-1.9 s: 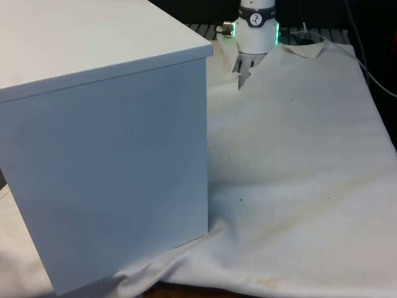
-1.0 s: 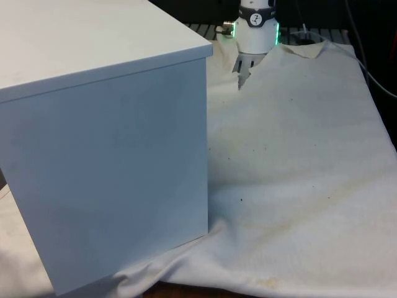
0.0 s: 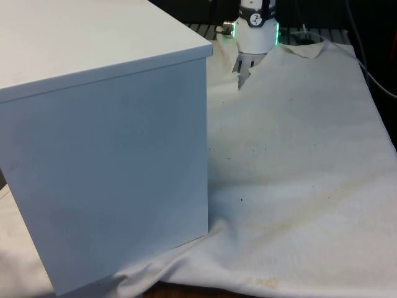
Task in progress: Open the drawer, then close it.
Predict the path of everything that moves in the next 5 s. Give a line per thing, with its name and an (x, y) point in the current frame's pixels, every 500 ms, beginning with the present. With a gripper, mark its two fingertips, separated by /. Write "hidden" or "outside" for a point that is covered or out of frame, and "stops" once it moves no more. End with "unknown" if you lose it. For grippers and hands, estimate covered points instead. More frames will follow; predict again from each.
black robot gripper: (212, 16)/(264, 19) (212, 27)/(261, 30) (207, 40)/(256, 46) (202, 39)/(250, 45) (196, 36)/(241, 48) (189, 35)/(232, 50) (182, 33)/(223, 51) (177, 34)/(217, 56) (171, 37)/(209, 61) (171, 41)/(202, 62) (179, 45)/(186, 51)

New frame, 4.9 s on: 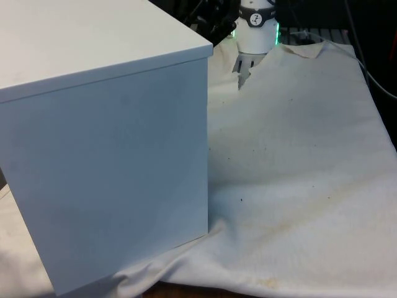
white drawer: hidden hidden (132, 55) (151, 52) (171, 51) (185, 50) (183, 51) (177, 49) (177, 57) stops
black robot gripper: (177, 45)/(184, 51) (188, 44)/(195, 50) (201, 42)/(207, 48) (219, 40)/(225, 45) (238, 39)/(244, 44) (251, 39)/(257, 45) (251, 41)/(261, 50) (253, 36)/(279, 57) (265, 47)/(294, 70) (275, 53)/(302, 75) (273, 55)/(298, 75)

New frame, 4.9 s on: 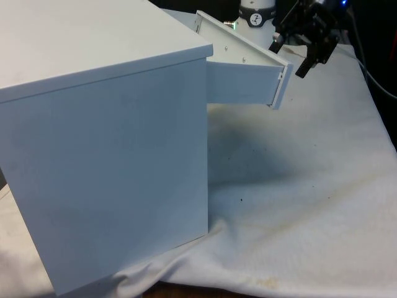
white drawer: (177, 57) (177, 57) (177, 57) (176, 56) (170, 56) (153, 56) (137, 56) (120, 57) (104, 60) hidden hidden
black robot gripper: (272, 53)/(300, 76) (279, 62)/(291, 72) (270, 60)/(275, 65) (251, 52)/(257, 57) (238, 46)/(244, 51) (221, 41)/(227, 46) (205, 37)/(211, 42) (189, 33)/(194, 38) (174, 34)/(180, 39) (175, 25)/(181, 30) (190, 13)/(195, 18)

